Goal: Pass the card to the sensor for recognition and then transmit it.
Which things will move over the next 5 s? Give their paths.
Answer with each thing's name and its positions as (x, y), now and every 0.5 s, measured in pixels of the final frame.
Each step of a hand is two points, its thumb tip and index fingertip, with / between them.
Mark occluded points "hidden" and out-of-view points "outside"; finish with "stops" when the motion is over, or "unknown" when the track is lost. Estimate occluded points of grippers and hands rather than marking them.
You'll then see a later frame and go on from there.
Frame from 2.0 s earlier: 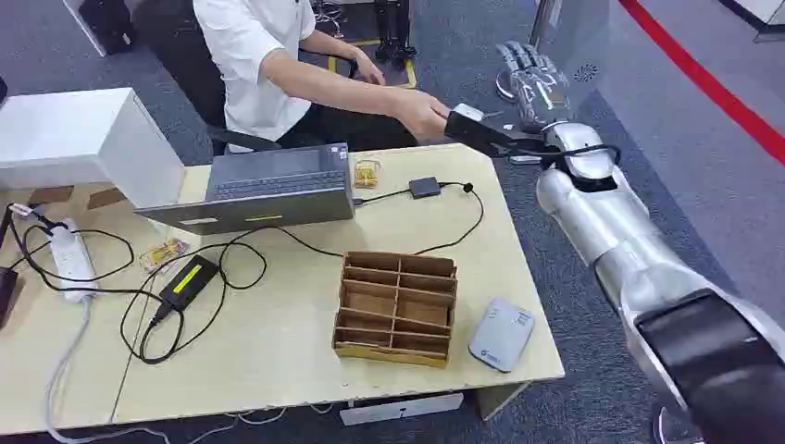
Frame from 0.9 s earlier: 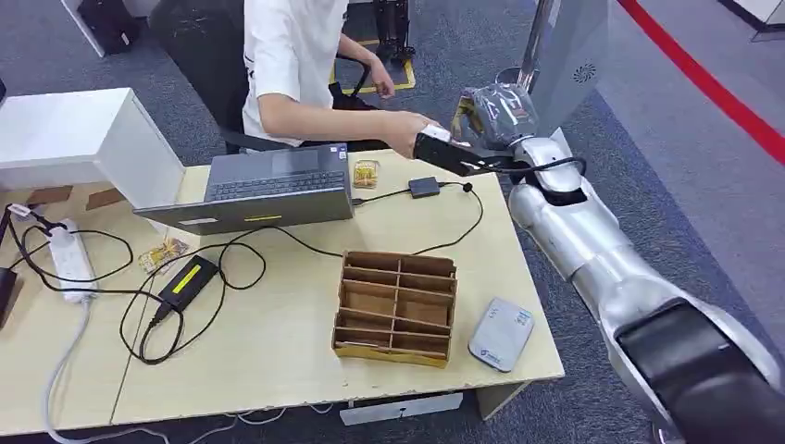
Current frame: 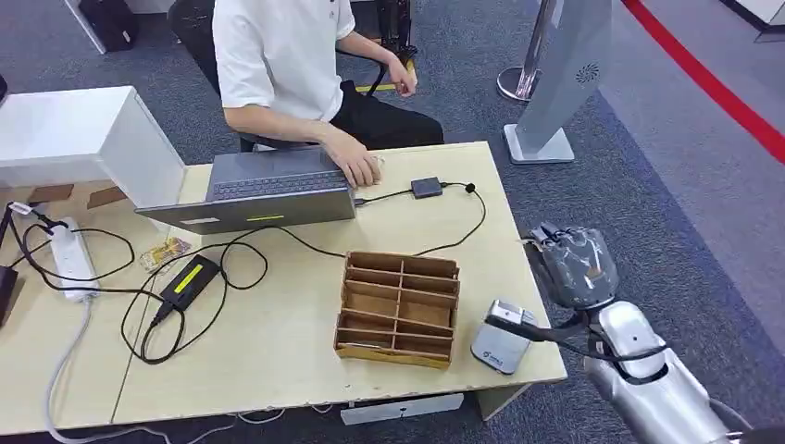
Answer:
yellow printed card: (535, 242) hidden hidden hidden hidden hidden hidden hidden (368, 163) (370, 168) (370, 170)
five-fingered robot hand: (535, 250)/(534, 233) (526, 310)/(521, 297) (516, 332)/(510, 321) (511, 345)/(507, 334) (492, 301)/(487, 288) (444, 199)/(439, 186) (414, 146)/(407, 125) (412, 166)/(400, 126) (411, 185)/(392, 126) (453, 310)/(449, 260) (447, 374)/(445, 320)
human hand on the left: (374, 162)/(378, 179) (377, 161)/(380, 178) (372, 134)/(383, 148) (373, 136)/(386, 150) (372, 136)/(385, 150) (370, 135)/(383, 149) (364, 135)/(376, 148) (352, 136)/(364, 148) (340, 137)/(351, 147) (331, 138)/(343, 148) (331, 139)/(343, 149)
human hand on the right: (400, 92)/(411, 93) (400, 92)/(411, 93) (400, 92)/(411, 92) (401, 93)/(412, 93) (407, 101)/(418, 103) (415, 116)/(427, 121) (409, 131)/(423, 139) (382, 144)/(400, 155) (355, 158)/(378, 172) (357, 165)/(375, 177) (371, 159)/(390, 164)

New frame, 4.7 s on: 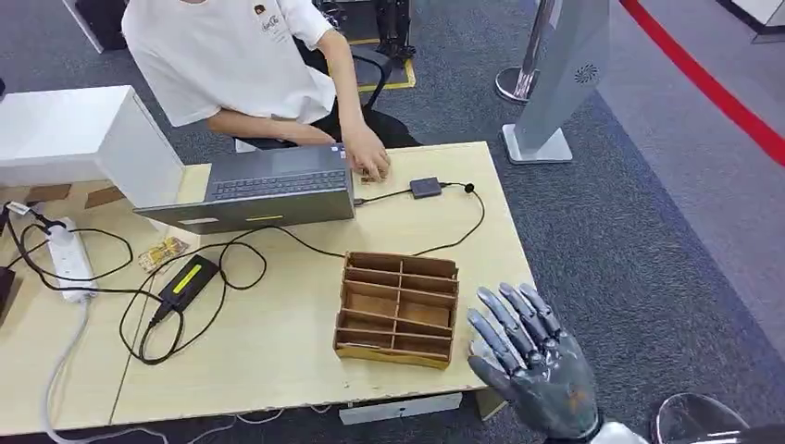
yellow printed card: (359, 347) (359, 347) (359, 347) (359, 347) (359, 347) (359, 347) (359, 347) (359, 347) (361, 347) (367, 344) (374, 341)
brown wooden organizer: (396, 309) (396, 309) (396, 309) (396, 309) (396, 309) (396, 309) (396, 309) (396, 309) (397, 310) (404, 317) (410, 323)
five-fingered robot hand: (470, 359)/(471, 314) (432, 384)/(428, 324) (397, 402)/(390, 329) (380, 394)/(373, 322) (373, 392)/(367, 320) (365, 389)/(361, 316) (364, 387)/(360, 316) (363, 384)/(360, 316) (363, 380)/(361, 316) (369, 367)/(368, 321) (375, 354)/(375, 326)
human hand on the left: (328, 139)/(340, 148) (334, 139)/(346, 149) (340, 140)/(352, 150) stops
human hand on the right: (358, 168)/(374, 179) (379, 154)/(400, 154) (396, 142)/(421, 133) stops

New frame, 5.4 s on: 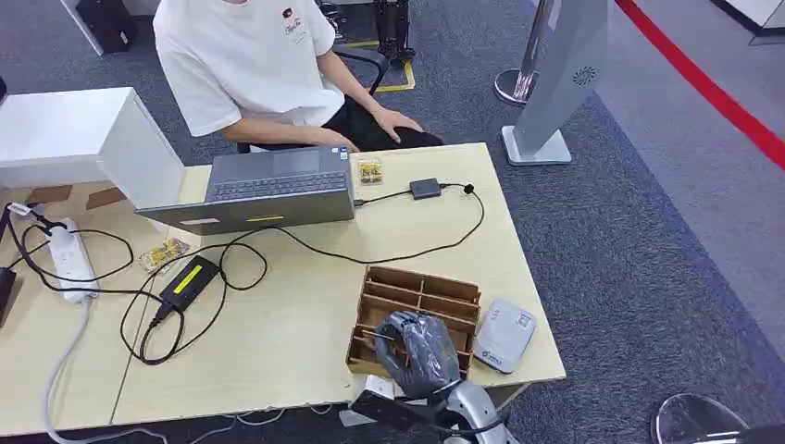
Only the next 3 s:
yellow printed card: (379, 339) (384, 315) (386, 254) (388, 156) (406, 135) (379, 169) (373, 168)
five-fingered robot hand: (380, 343)/(380, 330) (388, 314)/(389, 299) (391, 249)/(390, 235) (391, 153)/(392, 137) (410, 147)/(408, 121) (443, 173)/(446, 97) (614, 221)/(621, 151)
human hand on the right: (399, 141)/(423, 131) (402, 115)/(415, 124) (385, 182)/(399, 188) (369, 156)/(388, 167) (396, 134)/(410, 144) (369, 155)/(383, 161) (359, 166)/(381, 178)

